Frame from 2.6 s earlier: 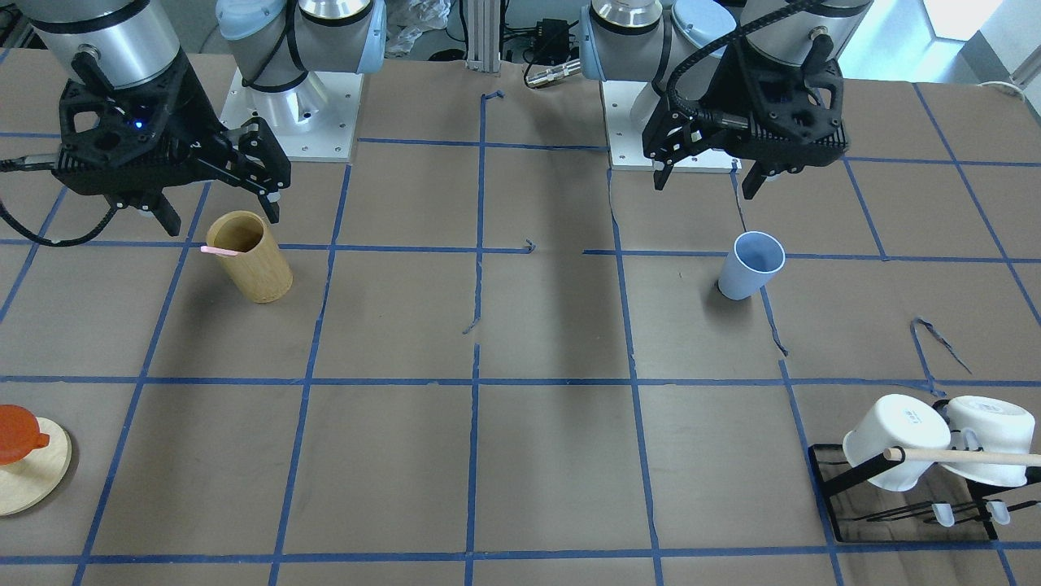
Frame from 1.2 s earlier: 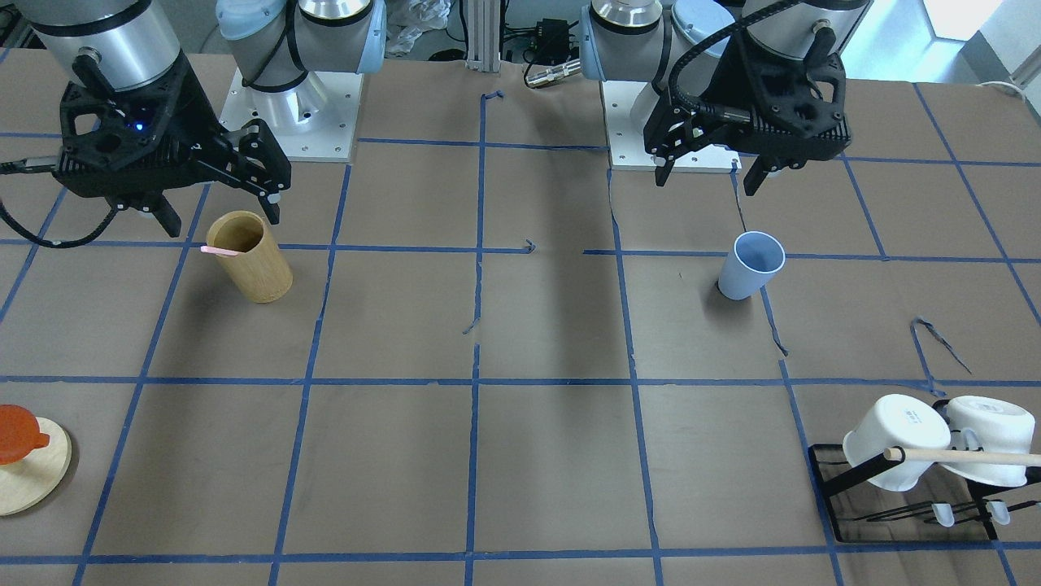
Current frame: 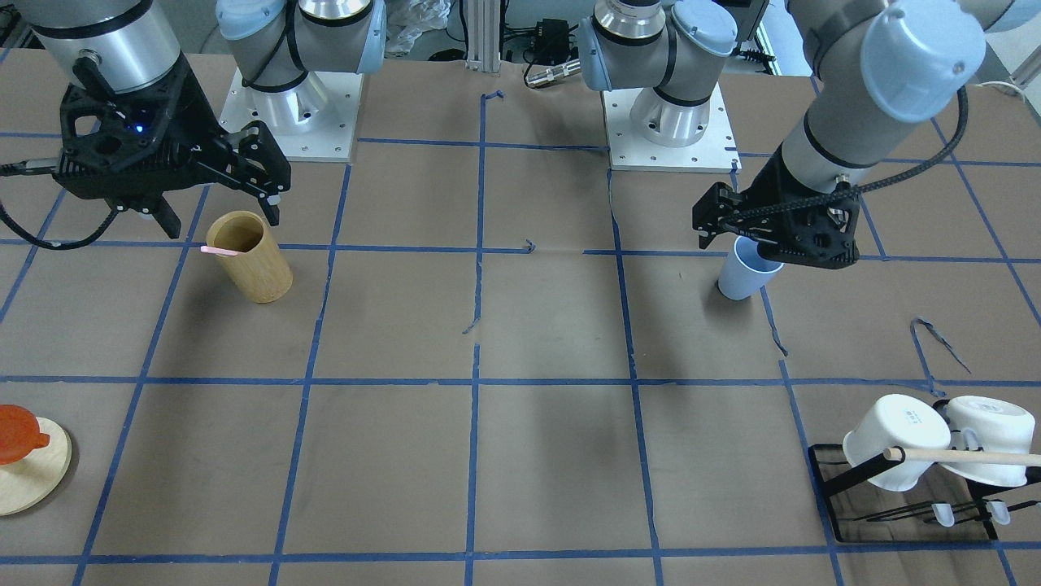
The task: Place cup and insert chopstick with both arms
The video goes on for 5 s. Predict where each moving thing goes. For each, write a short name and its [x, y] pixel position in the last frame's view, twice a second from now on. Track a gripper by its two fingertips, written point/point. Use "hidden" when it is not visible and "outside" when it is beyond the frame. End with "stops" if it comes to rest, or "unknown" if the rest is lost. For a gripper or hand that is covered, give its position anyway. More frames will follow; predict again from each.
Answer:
light blue cup: [750, 265] [750, 265] [750, 265] [756, 273] [763, 281] [730, 293] [670, 306] [596, 314] [522, 322] [480, 326] [475, 326]
robot's left gripper: [772, 251]/[705, 241] [790, 256]/[732, 250] [764, 252]/[711, 248] [741, 261]/[719, 259] [745, 271]/[742, 271] [739, 283]/[736, 283] [649, 295]/[645, 295] [541, 299]/[538, 298] [471, 305]/[468, 304] [473, 312]/[448, 307] [552, 295]/[480, 286]
robot's right gripper: [272, 220]/[181, 231] [269, 220]/[178, 231] [265, 223]/[174, 240] [271, 220]/[181, 231] [272, 220]/[183, 230] [271, 221]/[181, 231] [265, 221]/[175, 232] [244, 223]/[154, 236] [236, 222]/[147, 236] [240, 219]/[153, 233] [221, 229]/[140, 242]

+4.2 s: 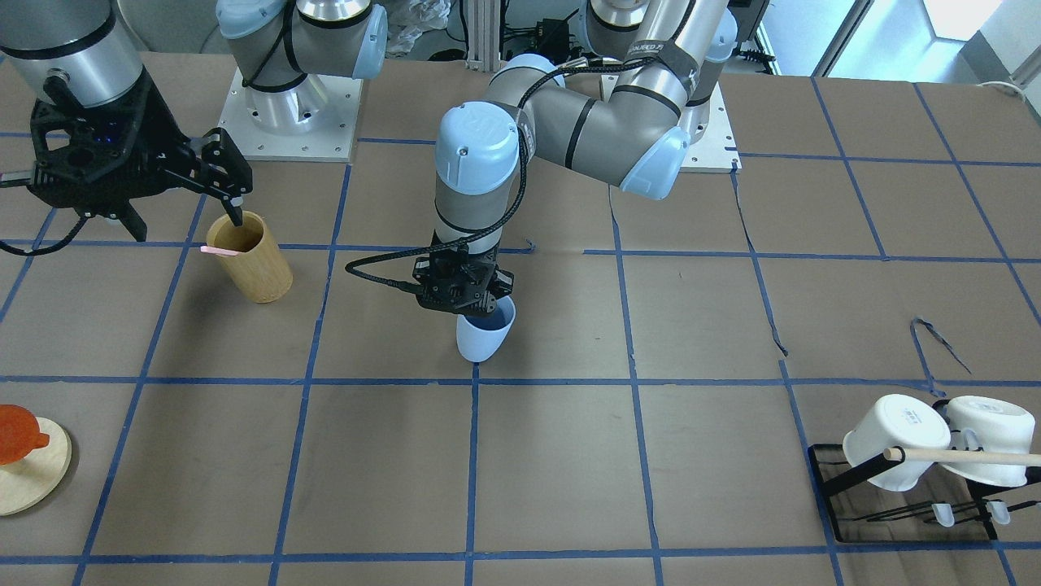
pink chopstick: [239, 256] [239, 256] [239, 256] [239, 256] [239, 256] [239, 255] [240, 254] [241, 253] [239, 240] [306, 253] [374, 266]
robot's left gripper: [465, 308]/[458, 306] [502, 318]/[452, 311] [604, 238]/[527, 228] [688, 179]/[610, 170] [724, 196]/[647, 190] [728, 203]/[651, 198] stops
robot's right gripper: [236, 221]/[147, 234] [238, 218]/[153, 232] [221, 245]/[144, 253] [233, 252]/[162, 256] [242, 247]/[181, 251] [226, 254]/[193, 256] [218, 254]/[204, 255] [218, 252]/[211, 253] [197, 230]/[190, 231] [192, 183]/[183, 184] [322, 224]/[313, 225]

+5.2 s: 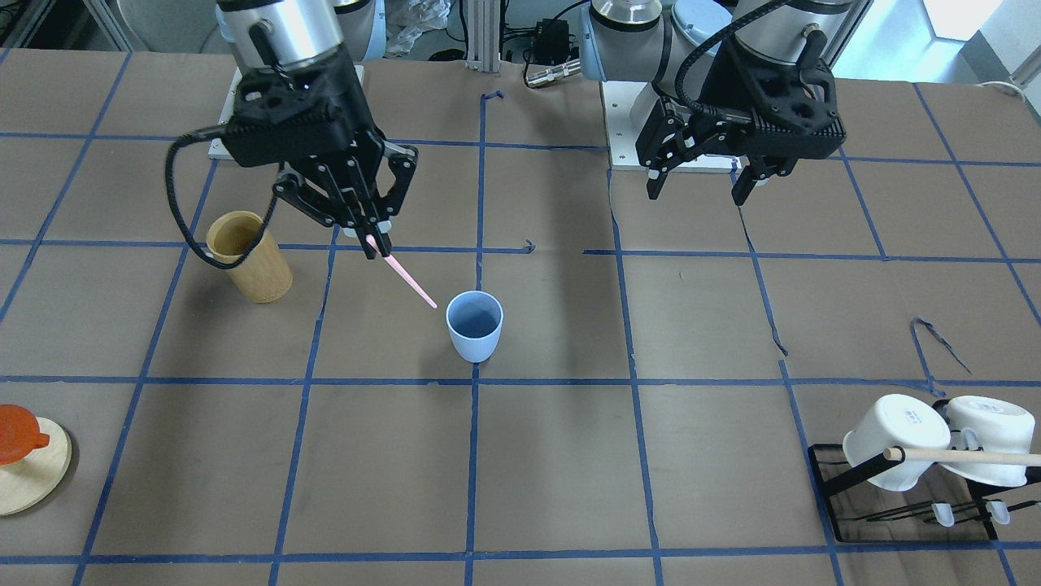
pink chopstick: [402, 272] [465, 278] [455, 288] [443, 299] [445, 311] [447, 323] stops
robot's right gripper: [385, 251]/[377, 253] [455, 257]/[447, 258] [455, 267]/[448, 268] [439, 282]/[432, 283] [446, 290]/[438, 291] [460, 286]/[446, 287] [474, 281]/[436, 286] [467, 263]/[402, 267] [368, 250]/[281, 257] [286, 211]/[198, 220] [284, 198]/[197, 208]

